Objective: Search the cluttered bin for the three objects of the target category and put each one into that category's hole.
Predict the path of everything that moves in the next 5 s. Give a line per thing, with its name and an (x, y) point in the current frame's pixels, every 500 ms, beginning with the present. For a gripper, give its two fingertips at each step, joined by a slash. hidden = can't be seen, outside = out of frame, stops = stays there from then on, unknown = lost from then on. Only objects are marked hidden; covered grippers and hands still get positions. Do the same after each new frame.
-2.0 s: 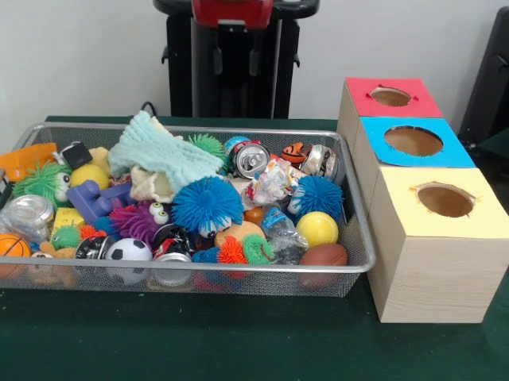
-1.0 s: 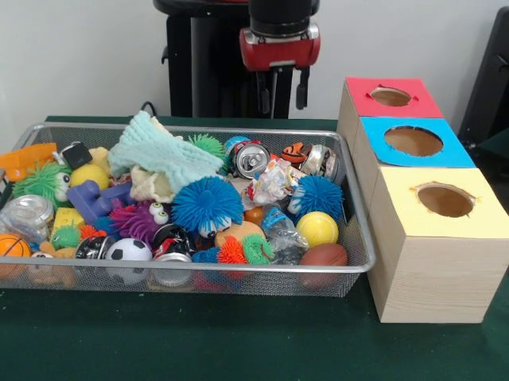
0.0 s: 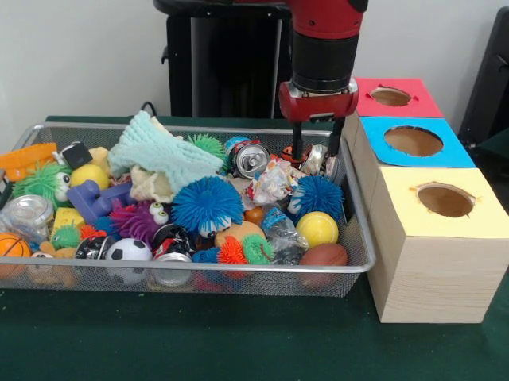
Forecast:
multicolored patterned cloth: (270, 183) (269, 187) (269, 189) (265, 196) (268, 196) (268, 195) (269, 191) (272, 189) (273, 189) (273, 191) (272, 194)
gripper: (324, 157)/(299, 160) (316, 179)/(289, 181) (315, 201)/(287, 204) (307, 219)/(279, 222) (293, 230)/(262, 232) (298, 236)/(267, 239) (318, 215)/(289, 218) (307, 207)/(278, 209) (299, 206)/(270, 208) (297, 213)/(270, 215) (296, 217)/(269, 220)

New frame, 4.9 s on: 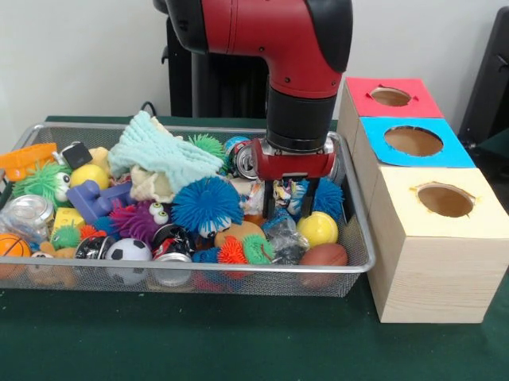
multicolored patterned cloth: (272, 194) (270, 197) (267, 205) (267, 209) (269, 213) (271, 214) stops
crushed clear plastic bottle: (284, 238) (283, 240) (279, 247) (276, 251) (276, 255) stops
gripper: (297, 217)/(270, 219) (291, 225)/(264, 227) (280, 235)/(252, 236) (280, 241)/(252, 243) (284, 248)/(255, 250) (285, 251)/(257, 252) stops

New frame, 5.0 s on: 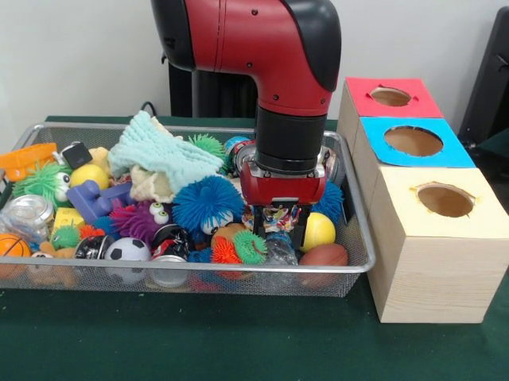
multicolored patterned cloth: (274, 214) (274, 214) (273, 213) (274, 211) (276, 208) (276, 208) (276, 210) (276, 219) (276, 225) (275, 227) (275, 231)
gripper: (288, 248)/(259, 249) (288, 247)/(259, 249) (274, 247)/(273, 247) (278, 243)/(278, 243) (290, 221)/(279, 221) (298, 218)/(269, 219) (296, 230)/(268, 231) (291, 246)/(263, 247) (294, 257)/(265, 259) (293, 260)/(265, 262) (291, 264)/(263, 266)

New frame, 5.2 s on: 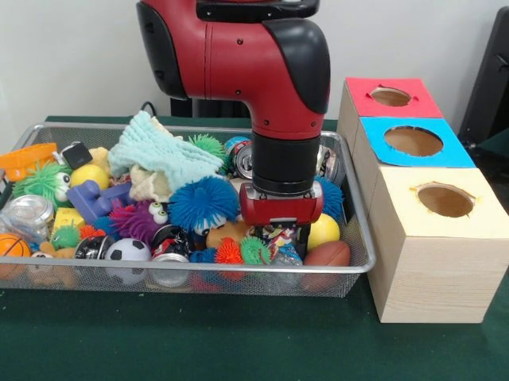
multicolored patterned cloth: (274, 233) (275, 234) (277, 233) (283, 227) (301, 227) (308, 228) (308, 228) (306, 228) (299, 229) (297, 234) (305, 232)
gripper: (290, 266)/(261, 268) (289, 267)/(263, 269) (291, 267)/(263, 269) (297, 249)/(268, 250) (317, 202)/(283, 201) (329, 172)/(292, 171) (323, 196)/(289, 196) (317, 229)/(285, 230) (310, 243)/(280, 243) (310, 254)/(279, 255) (306, 262)/(273, 262)

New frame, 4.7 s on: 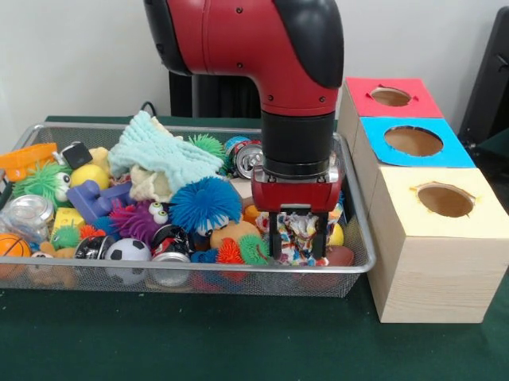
multicolored patterned cloth: (300, 234) (309, 231) stops
gripper: (308, 259)/(276, 259) (306, 259)/(272, 259) (304, 267)/(268, 267) (300, 287)/(266, 288) (321, 270)/(286, 270) (329, 233)/(291, 234) (312, 209)/(273, 208) (302, 211)/(265, 210) (301, 218)/(266, 217) (297, 226)/(264, 226) (280, 237)/(249, 237)

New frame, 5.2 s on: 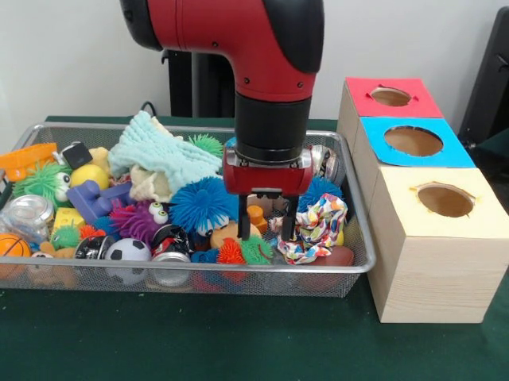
multicolored patterned cloth: (309, 230) (310, 231) (310, 231) (309, 232) (307, 235) (305, 238) (306, 240) (306, 237) (307, 230) (308, 224) (320, 220)
small green spiky ball: (256, 251) (257, 254) (259, 256) (262, 257) (266, 259) (268, 261) (269, 261) (267, 259) (258, 250) stops
gripper: (276, 241)/(245, 241) (276, 250)/(245, 251) (276, 255)/(245, 255) (283, 262)/(252, 262) (297, 265)/(267, 266) (299, 271)/(268, 272) (302, 275)/(272, 276) (302, 273)/(271, 274) (290, 247)/(260, 247) (280, 232)/(250, 231) (297, 232)/(268, 232)

